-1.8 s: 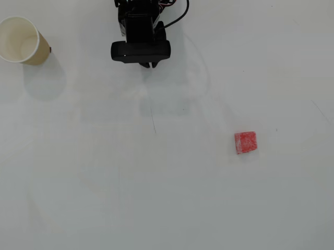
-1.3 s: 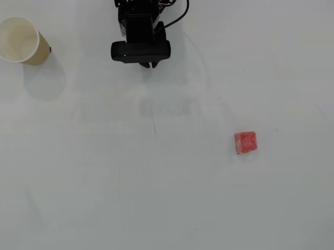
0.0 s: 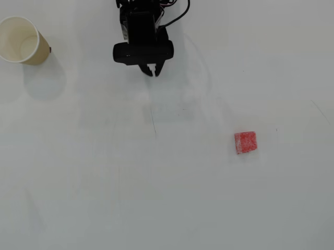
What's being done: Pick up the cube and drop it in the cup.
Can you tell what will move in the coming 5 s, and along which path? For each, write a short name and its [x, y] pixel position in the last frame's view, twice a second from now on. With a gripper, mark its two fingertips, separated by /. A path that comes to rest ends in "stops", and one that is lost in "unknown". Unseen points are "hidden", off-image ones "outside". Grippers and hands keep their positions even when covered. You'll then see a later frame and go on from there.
gripper: [154, 76]/[154, 76] [151, 103]/[151, 103] [162, 106]/[162, 106] [187, 99]/[187, 99] [207, 88]/[207, 88] [212, 84]/[183, 103] [211, 82]/[177, 105] [209, 87]/[174, 108] [225, 103]/[192, 127] [236, 124]/[204, 147] [255, 121]/[225, 147]

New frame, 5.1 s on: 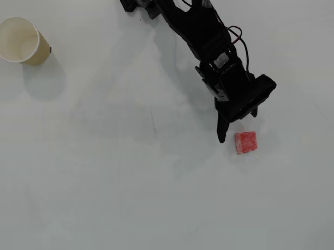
red cube: [246, 142] [246, 142] [245, 144] [244, 146] [243, 146] [242, 147] [242, 148] [246, 150] [248, 150] [248, 150] [239, 149]
gripper: [258, 120]/[228, 147] [258, 130]/[228, 156] [256, 137]/[226, 162] [259, 143]/[229, 168] [261, 145]/[230, 169] [258, 145]/[227, 169] [260, 148]/[236, 167] [257, 150]/[245, 159] [256, 151]/[249, 156] [256, 151]/[249, 156] [259, 153]/[251, 159]

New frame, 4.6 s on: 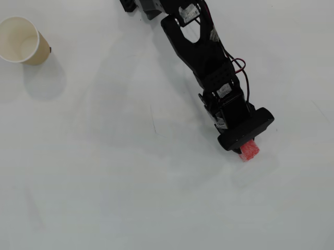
red cube: [248, 150] [237, 149] [225, 148] [206, 144] [159, 131] [104, 115] [55, 96] [37, 70] [18, 43] [9, 25] [14, 24]
gripper: [256, 151]/[249, 156] [261, 158]/[253, 163] [248, 156]/[238, 162] [217, 147]/[207, 152] [169, 137]/[157, 139] [107, 127]/[95, 125] [61, 108]/[49, 102] [41, 80]/[33, 73] [16, 50]/[9, 41] [3, 31]/outside [13, 35]/[7, 25]

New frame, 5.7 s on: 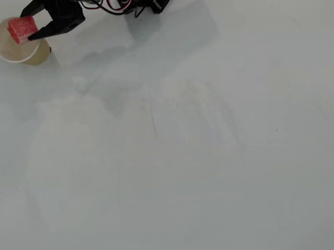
red cube: [23, 30] [23, 30] [26, 33] [27, 37] [22, 38] [18, 39] [15, 39] [20, 44] [27, 51] stops
beige paper cup: [23, 41] [23, 41] [29, 39] [35, 38] [31, 41] [27, 44] [24, 46] stops
gripper: [24, 39]/[19, 29] [25, 38]/[20, 29] [28, 43]/[22, 33] [34, 46]/[29, 37] [29, 49]/[24, 40] [16, 49]/[11, 40] [17, 50]/[11, 40] [16, 50]/[2, 28] [14, 49]/outside [10, 48]/outside [9, 50]/outside

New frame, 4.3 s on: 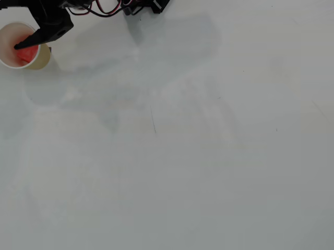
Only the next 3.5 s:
gripper: [10, 48]/outside [8, 48]/outside [16, 52]/[16, 51] [67, 90]/[67, 90] [133, 104]/[133, 104] [140, 93]/[140, 93] [150, 75]/[150, 75] [150, 71]/[150, 71]

